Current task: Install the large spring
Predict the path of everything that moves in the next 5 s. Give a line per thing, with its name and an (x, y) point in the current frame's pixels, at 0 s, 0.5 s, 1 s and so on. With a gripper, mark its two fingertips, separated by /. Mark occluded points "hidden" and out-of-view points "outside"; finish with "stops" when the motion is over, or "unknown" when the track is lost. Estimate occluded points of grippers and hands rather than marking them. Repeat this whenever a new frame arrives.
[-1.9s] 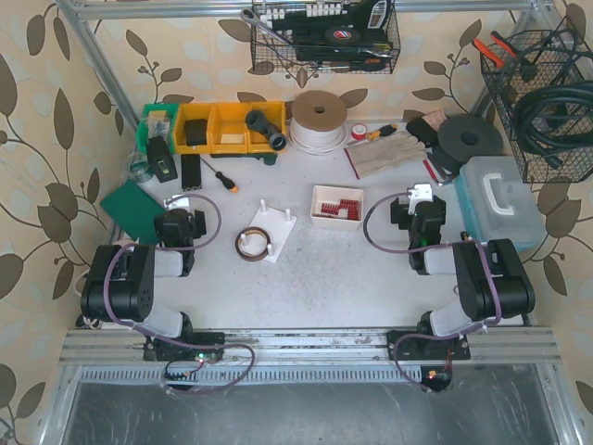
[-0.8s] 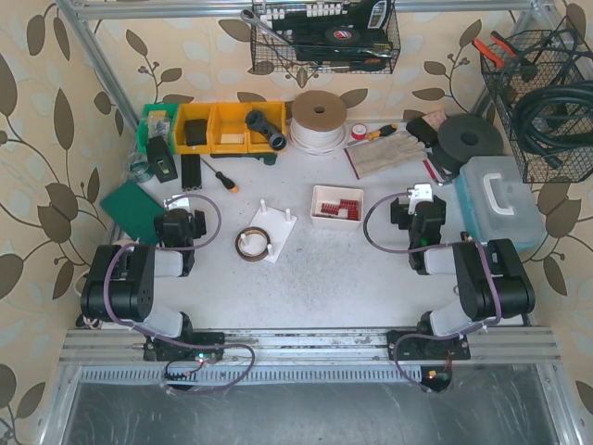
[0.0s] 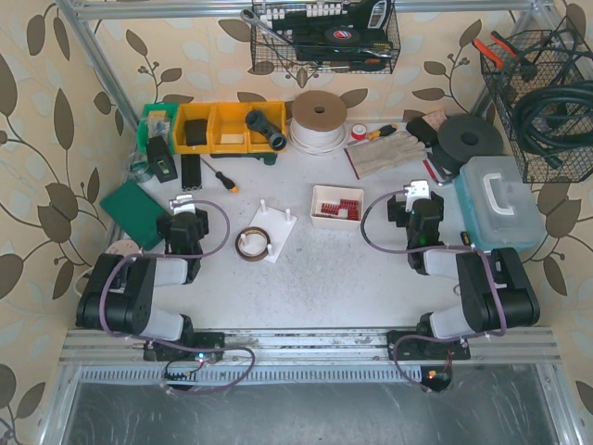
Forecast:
brown tape roll: (253, 244) (253, 244) (253, 244) (253, 244) (253, 244) (254, 243) (257, 244) (258, 240) (245, 207) (220, 185) (200, 184)
robot's left gripper: (163, 213)/(195, 210) (131, 190)/(162, 176) (170, 232)/(204, 219) (210, 274)/(233, 258) (233, 262)/(250, 250) (241, 257)/(252, 249) (244, 256)/(248, 252) (243, 255)/(246, 253) (247, 229)/(250, 227) (204, 194)/(208, 192) (188, 193)/(191, 191)
robot's right gripper: (396, 196)/(431, 194) (401, 162)/(442, 162) (340, 212)/(368, 215) (321, 230)/(352, 229) (326, 226)/(356, 228) (329, 222)/(359, 226) (329, 222)/(358, 225) (329, 222)/(358, 225) (329, 221)/(358, 225) (327, 221)/(355, 224) (322, 223)/(352, 225)

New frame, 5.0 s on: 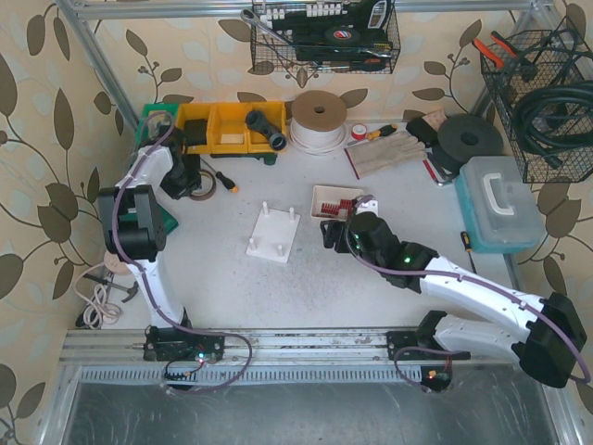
white box of springs: (336, 208) (336, 208) (336, 208) (336, 208) (339, 211) (339, 215) (340, 216) (336, 209) (349, 218) (356, 222) (356, 222)
large red spring: (330, 209) (330, 209) (330, 209) (330, 209) (332, 211) (333, 215) (333, 217) (331, 210) (346, 215) (353, 217) (353, 217)
robot's left gripper: (188, 195)/(191, 192) (185, 196)/(196, 185) (188, 203)/(204, 186) (214, 234)/(233, 220) (220, 223)/(237, 210) (220, 223)/(237, 210) (221, 225)/(239, 213) (221, 226)/(239, 213) (233, 224)/(248, 213) (239, 233)/(254, 221) (237, 243)/(251, 235)
robot's right gripper: (323, 224)/(352, 225) (325, 220)/(356, 224) (356, 198)/(388, 207) (352, 205)/(384, 205) (360, 221)/(391, 217) (356, 227)/(385, 217) (345, 208)/(364, 198) (351, 202)/(353, 201) (368, 214)/(370, 213) (366, 224)/(382, 224) (361, 216)/(396, 216)

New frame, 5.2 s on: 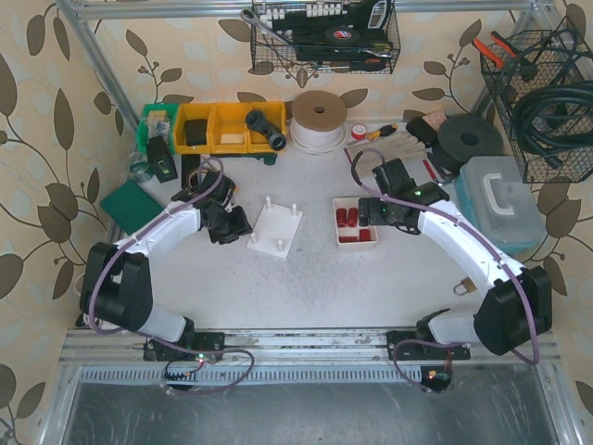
robot's left gripper: (238, 237)/(252, 231) (243, 230)/(257, 227) (247, 233)/(257, 231) (258, 241)/(264, 240) (257, 244)/(274, 241) (235, 224)/(262, 218) (239, 226)/(269, 222) (249, 224)/(275, 222) stops
robot's right gripper: (362, 215)/(399, 215) (363, 216)/(399, 215) (364, 215)/(400, 215) (365, 215)/(401, 215) (364, 216)/(400, 216) (356, 216)/(385, 217) (348, 218)/(369, 220) (354, 211)/(367, 214) (350, 211)/(363, 215) (349, 215)/(361, 218) (351, 216)/(360, 219)

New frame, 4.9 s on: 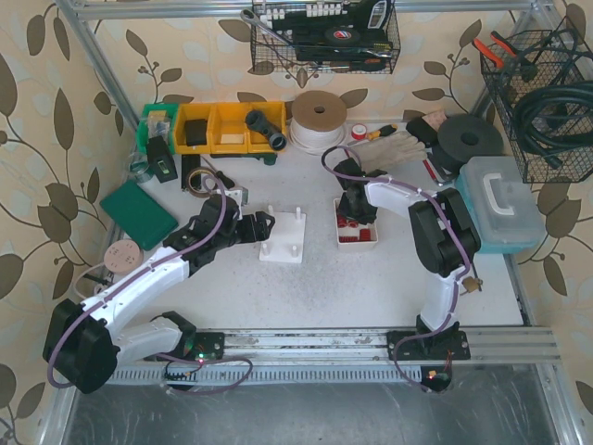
large red spring: (353, 217) (352, 209) (345, 203) (342, 188) (354, 179) (355, 180) (355, 180) (355, 180) (355, 180) (356, 181) (355, 191)
robot's left gripper: (247, 223)/(273, 220) (249, 224)/(274, 221) (268, 229)/(287, 225) (301, 216)/(314, 211) (326, 190)/(336, 184) (348, 191)/(357, 186) (351, 194)/(360, 190) (348, 185)/(355, 182) (353, 181)/(358, 177) (354, 180)/(357, 178) (349, 191)/(354, 188)
robot's right gripper: (351, 216)/(360, 219) (349, 205)/(359, 207) (336, 202)/(344, 204) (335, 180)/(339, 182) (360, 167)/(359, 172) (359, 169)/(356, 175) (359, 169)/(356, 175) (359, 169)/(356, 176) (359, 169)/(356, 176) (360, 169)/(357, 176) (361, 173)/(358, 189)

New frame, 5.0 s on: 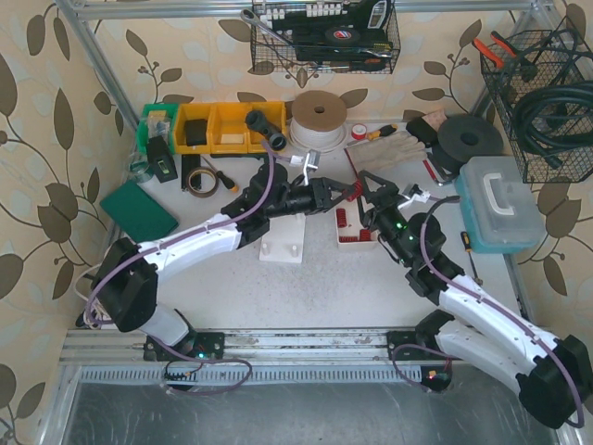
large red spring: (355, 191) (316, 197) (279, 201) (302, 201) (316, 195) (317, 197) (316, 196) (315, 199) stops
robot's left gripper: (348, 192)/(353, 189) (309, 198)/(318, 196) (272, 202)/(281, 198) (297, 203)/(302, 198) (310, 197)/(311, 193) (310, 199)/(311, 195) (310, 196)/(311, 192) (309, 201)/(310, 197) stops
robot's right gripper: (362, 173)/(358, 190) (352, 175)/(364, 192) (324, 203)/(344, 213) (340, 184)/(340, 198) (332, 178)/(323, 187) (321, 190)/(316, 196) (320, 192)/(316, 198) stops

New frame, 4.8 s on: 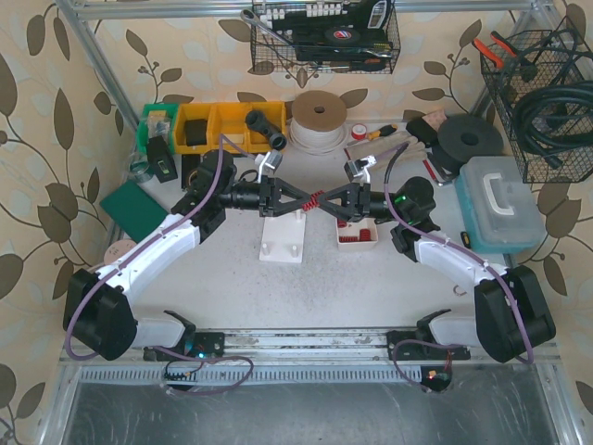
large red spring: (313, 200) (313, 202) (313, 199) (309, 208) (305, 207) (301, 203) (298, 203) (298, 205) (298, 206) (299, 210) (300, 215)
robot's left gripper: (307, 202)/(309, 198) (307, 202)/(309, 198) (301, 208)/(307, 200) (247, 213)/(266, 207) (232, 243)/(254, 235) (233, 236)/(254, 228) (227, 239)/(251, 228) stops
robot's right gripper: (318, 198)/(316, 203) (318, 197)/(316, 201) (317, 200)/(317, 202) (305, 204)/(311, 204) (306, 204)/(313, 202) (297, 200)/(304, 197) (295, 200)/(302, 197) (294, 202)/(301, 199) (295, 203)/(302, 200) (297, 209)/(303, 206) (292, 213)/(306, 207)

